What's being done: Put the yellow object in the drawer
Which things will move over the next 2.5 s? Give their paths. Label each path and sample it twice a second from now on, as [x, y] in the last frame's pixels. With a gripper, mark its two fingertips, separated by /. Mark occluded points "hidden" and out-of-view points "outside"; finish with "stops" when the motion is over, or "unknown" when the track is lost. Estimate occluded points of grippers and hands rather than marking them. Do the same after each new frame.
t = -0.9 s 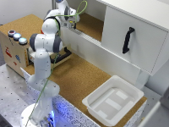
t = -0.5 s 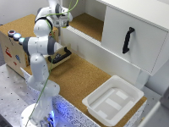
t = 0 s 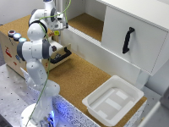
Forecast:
small yellow block: [57, 33] [53, 40] [48, 48] [44, 51] hidden hidden
gripper: [59, 30]/[55, 30] [55, 37]/[52, 38] [50, 45]/[47, 46] [45, 48]/[43, 49] [47, 50]/[44, 51] [50, 49]/[44, 51]

